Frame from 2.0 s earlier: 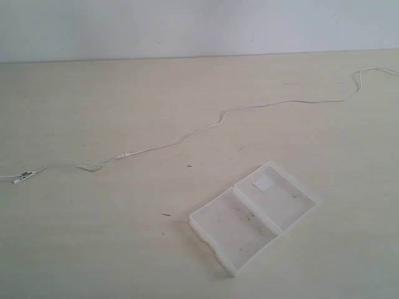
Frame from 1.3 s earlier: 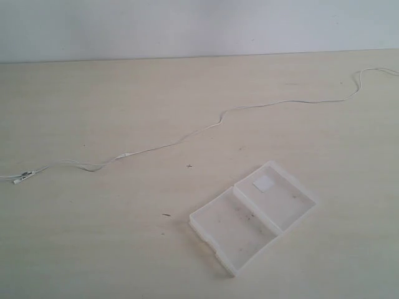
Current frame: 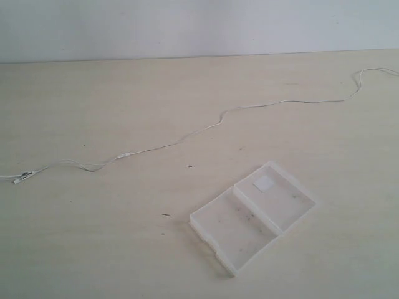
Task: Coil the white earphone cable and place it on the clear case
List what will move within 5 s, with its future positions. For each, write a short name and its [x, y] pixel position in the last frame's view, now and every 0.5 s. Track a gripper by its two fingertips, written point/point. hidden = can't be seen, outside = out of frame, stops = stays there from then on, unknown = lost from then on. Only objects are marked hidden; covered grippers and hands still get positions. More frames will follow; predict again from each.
robot's right gripper: outside outside outside outside [354, 9]/[354, 9] [276, 73]/[276, 73] [238, 87]/[239, 82] [232, 106]/[232, 88] [227, 126]/[220, 107] [217, 135]/[211, 116] [218, 128]/[217, 124]

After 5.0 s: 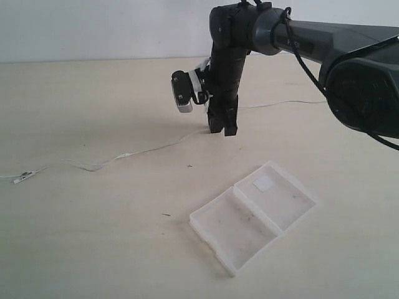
white earphone cable: [199, 130] [181, 87] [190, 78] [212, 78] [237, 80] [258, 79] [279, 78] [281, 84] [275, 87] [270, 87] [271, 89]
robot's left gripper: outside outside outside outside outside outside outside outside [39, 53]/[39, 53] [102, 74]/[103, 74] [150, 46]/[171, 66]
robot's right gripper: [218, 128]/[217, 124] [228, 53]/[228, 52] outside outside outside outside outside outside outside outside outside

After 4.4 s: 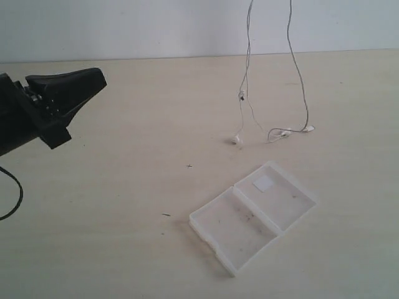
robot's left gripper: [102, 75]/[102, 75] [144, 54]/[155, 65] [184, 37]/[213, 59] [209, 48]/[239, 70] [208, 50]/[238, 72] [208, 50]/[238, 72] [204, 39]/[243, 64] [242, 22]/[287, 48] [246, 33]/[289, 55] [253, 44]/[294, 65] [254, 37]/[296, 53]

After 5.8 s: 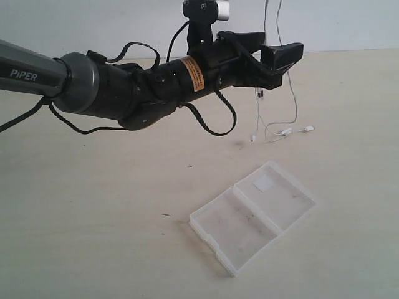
white earphone cable: [274, 87] [272, 86] [271, 86] [269, 84] [265, 78] [264, 67] [263, 55] [262, 44] [250, 42] [236, 43] [214, 53]
robot's left gripper: [265, 40]/[299, 52] [259, 48]/[294, 62] [256, 49]/[293, 66] [273, 57]/[274, 58] [268, 46]/[268, 46] [249, 43]/[250, 43] [250, 21]/[251, 22] [245, 1]/[246, 2] outside stops
robot's right gripper: outside outside outside outside outside outside outside outside [344, 25]/[345, 24] [327, 33]/[343, 29] [323, 4]/outside

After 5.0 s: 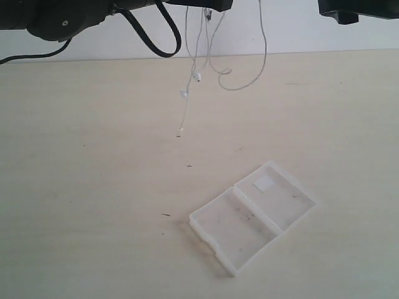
white earphone cable: [214, 53] [216, 49] [218, 46] [218, 44] [213, 45] [209, 47] [221, 50] [218, 50] [224, 55] [224, 53] [243, 52]
robot's right gripper: [323, 4]/outside outside outside outside outside outside outside outside outside outside outside

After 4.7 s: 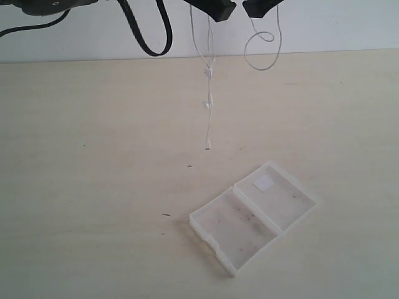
white earphone cable: [228, 51] [256, 52] [266, 51] [268, 53] [261, 48] [261, 59] [261, 53] [256, 54] [254, 53] [252, 51] [242, 57]
robot's left gripper: outside outside outside [238, 27]/[274, 46] [237, 8]/[275, 22] [237, 18]/[273, 34] [233, 28]/[268, 43] [241, 28]/[268, 40] [254, 31]/[256, 32] [248, 11]/[251, 12] outside

